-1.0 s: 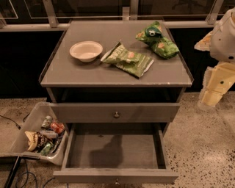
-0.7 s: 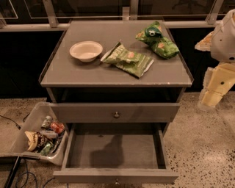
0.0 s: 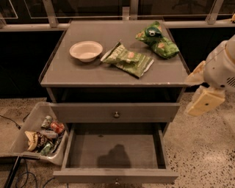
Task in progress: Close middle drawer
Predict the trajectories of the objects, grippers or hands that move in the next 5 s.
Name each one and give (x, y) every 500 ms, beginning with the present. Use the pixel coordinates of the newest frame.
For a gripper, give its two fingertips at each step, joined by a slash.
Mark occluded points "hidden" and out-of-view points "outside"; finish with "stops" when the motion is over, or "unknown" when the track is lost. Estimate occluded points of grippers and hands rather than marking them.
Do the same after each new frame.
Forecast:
robot gripper: (185, 82)/(187, 113) (176, 105)/(177, 115) (176, 108)/(177, 112) (170, 118)/(171, 122) (164, 128)/(165, 133) (156, 139)/(157, 143) (152, 147)/(153, 151) (157, 147)/(158, 150) (155, 149)/(156, 153) (152, 159)/(152, 163) (148, 170)/(149, 174)

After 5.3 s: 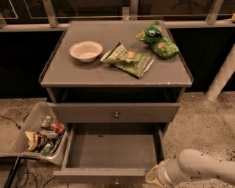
grey drawer with metal knob: (116, 154) (116, 154) (116, 154) (116, 154) (116, 153) (116, 148) (116, 142) (116, 140) (116, 137) (116, 134) (116, 131)
robot gripper: (146, 177)/(146, 181) (144, 182)/(145, 186) (144, 184)/(144, 187) (144, 183)/(144, 187) (144, 179)/(145, 187) (142, 169)/(141, 181) (140, 159)/(138, 175) (140, 153)/(141, 159) (141, 148)/(144, 151) (141, 146)/(143, 149) (144, 140)/(142, 155)

